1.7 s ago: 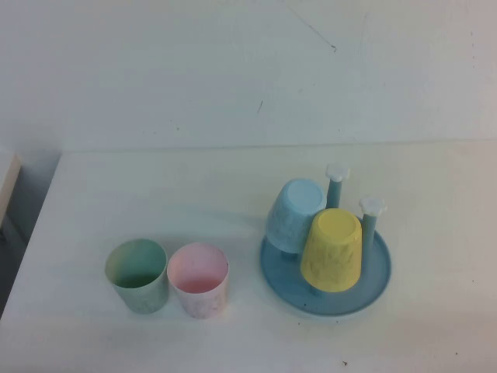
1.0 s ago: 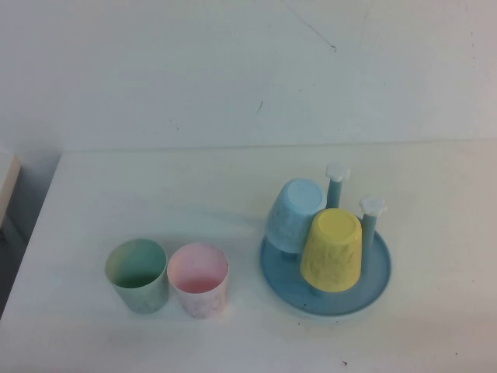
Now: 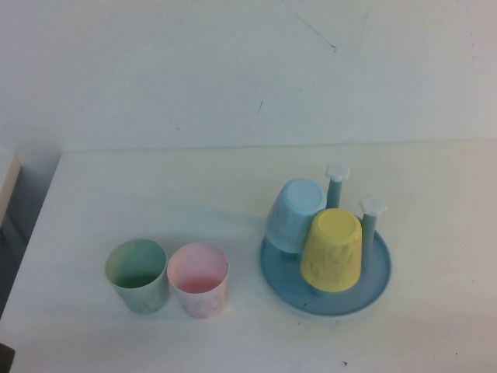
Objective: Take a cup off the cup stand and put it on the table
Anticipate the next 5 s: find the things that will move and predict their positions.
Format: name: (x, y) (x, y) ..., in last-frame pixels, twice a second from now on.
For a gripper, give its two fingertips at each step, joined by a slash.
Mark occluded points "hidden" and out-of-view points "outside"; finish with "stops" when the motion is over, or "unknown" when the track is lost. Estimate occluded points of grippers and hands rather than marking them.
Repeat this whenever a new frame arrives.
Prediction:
robot's left gripper: (9, 352)/(9, 352) (38, 360)/(38, 360) outside (64, 291)/(64, 291) (87, 242)/(87, 242) (202, 239)/(202, 239) (273, 190)/(299, 214) (317, 207)/(351, 238) (316, 217)/(349, 247) (321, 219)/(355, 249) (323, 221)/(356, 251)

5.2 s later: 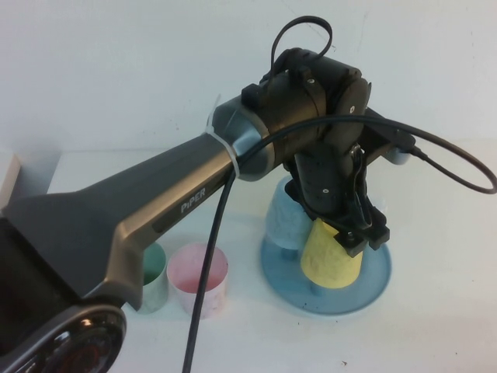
yellow cup: (332, 247) (336, 233) (336, 234) (336, 235) (349, 227) (369, 212) (386, 206) (393, 213) (393, 213) (388, 209) (382, 205)
blue cup stand with pegs: (328, 249) (331, 242) (334, 237) (338, 233) stops
light blue cup: (294, 211) (295, 205) (298, 203) (302, 201) stops
robot's left gripper: (322, 221)/(355, 250) (328, 203)/(361, 232) (344, 127)/(386, 154) (348, 145)/(393, 170) (305, 246)/(354, 267) (327, 235)/(367, 211) (344, 214)/(362, 172) (348, 220)/(366, 174) (349, 221)/(367, 175) (346, 216)/(364, 172) (339, 208)/(358, 166)
robot's right gripper: outside outside outside outside outside outside outside outside/(495, 327) (424, 297)/(436, 252) (393, 257)/(395, 228) (388, 244)/(388, 242)

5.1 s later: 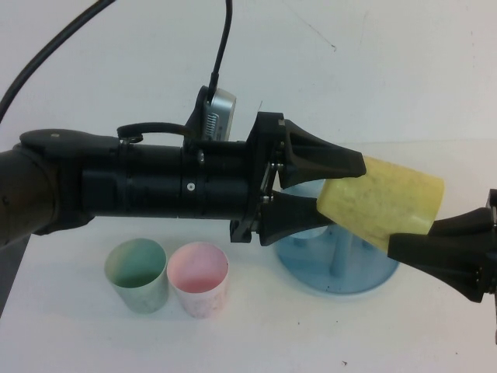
yellow cup: (381, 204) (381, 204) (379, 204) (424, 195) (465, 203) (482, 227) (495, 246) (493, 250) stops
robot's left gripper: (339, 208)/(358, 166) (339, 204)/(359, 165) (311, 190)/(328, 146) (238, 172)/(243, 161) (232, 195)/(232, 195) (231, 200)/(231, 200) (228, 209)/(228, 209) (228, 210)/(228, 210) (228, 210)/(228, 210) (212, 233)/(212, 233) (101, 204)/(101, 204)
robot's right gripper: (388, 244)/(388, 241) (388, 242)/(388, 239) (388, 243)/(388, 241) (433, 230)/(434, 228) outside outside outside outside (492, 239)/outside outside outside

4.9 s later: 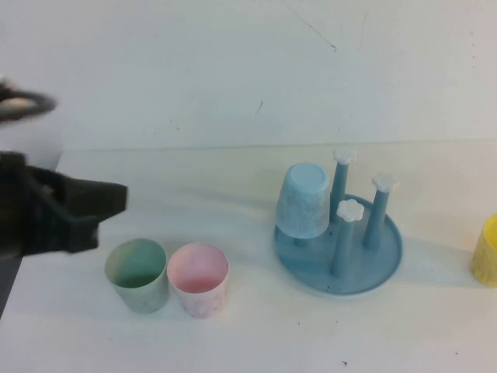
robot's left gripper: (126, 197)/(126, 197) (38, 281)/(38, 281) (44, 359)/(44, 359) outside outside outside outside outside outside outside outside

